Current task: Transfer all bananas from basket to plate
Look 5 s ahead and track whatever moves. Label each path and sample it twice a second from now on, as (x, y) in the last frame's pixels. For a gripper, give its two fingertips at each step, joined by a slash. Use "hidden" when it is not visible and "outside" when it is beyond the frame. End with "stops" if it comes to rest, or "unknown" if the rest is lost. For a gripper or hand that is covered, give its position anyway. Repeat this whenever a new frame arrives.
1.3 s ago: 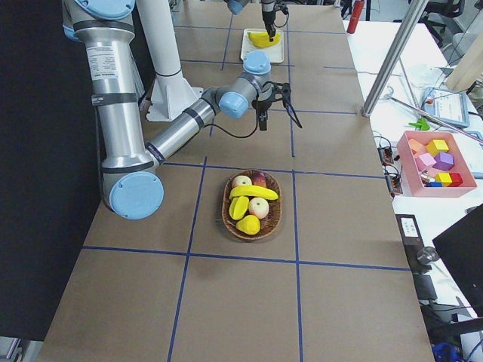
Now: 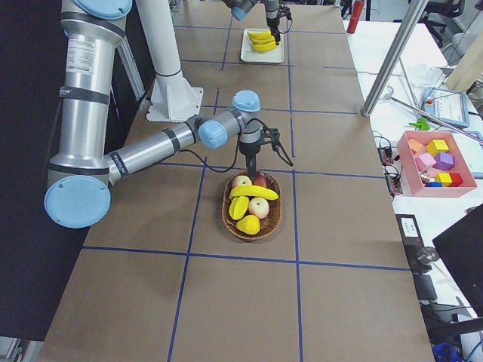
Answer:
yellow banana: (254, 192) (254, 192) (254, 192) (257, 180) (260, 169) (262, 153) (263, 118) (263, 83) (263, 78) (263, 75) (266, 72)
robot's left gripper: (273, 36)/(277, 45) (274, 36)/(278, 46) (274, 36)/(279, 46) (275, 37)/(279, 46) (275, 37)/(279, 46) (274, 46)/(279, 54) (275, 61)/(281, 62) (269, 66)/(278, 61) (264, 75)/(274, 69) (258, 80)/(267, 75) (261, 81)/(264, 79)
robot's right gripper: (251, 162)/(253, 179) (250, 179)/(251, 196) (248, 180)/(249, 196) (248, 185)/(249, 195) (247, 181)/(248, 188) (259, 146)/(260, 152) (260, 97)/(260, 103) (250, 78)/(250, 85) (247, 73)/(247, 81) (247, 72)/(247, 80) (248, 66)/(247, 76)

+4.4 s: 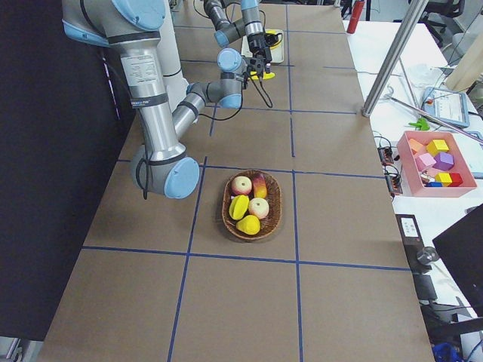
yellow banana: (262, 75) (265, 72) (269, 69) (273, 64) (275, 56) (269, 45) (264, 49) stops
robot's left gripper: (259, 79)/(268, 74) (260, 81)/(265, 79) (265, 78)/(268, 76) (276, 69)/(279, 68) (279, 60)/(282, 60) (272, 47)/(274, 49) (269, 43)/(271, 47) (270, 33)/(273, 41) (277, 3)/(277, 11) outside outside
robot's right gripper: (247, 72)/(247, 80) (247, 70)/(247, 78) (248, 58)/(247, 76) (250, 60)/(248, 80) (262, 69)/(260, 90) (270, 95)/(270, 114) (269, 109)/(271, 128) (272, 136)/(276, 154) (264, 177)/(269, 199) (262, 199)/(266, 224) (262, 216)/(263, 242)

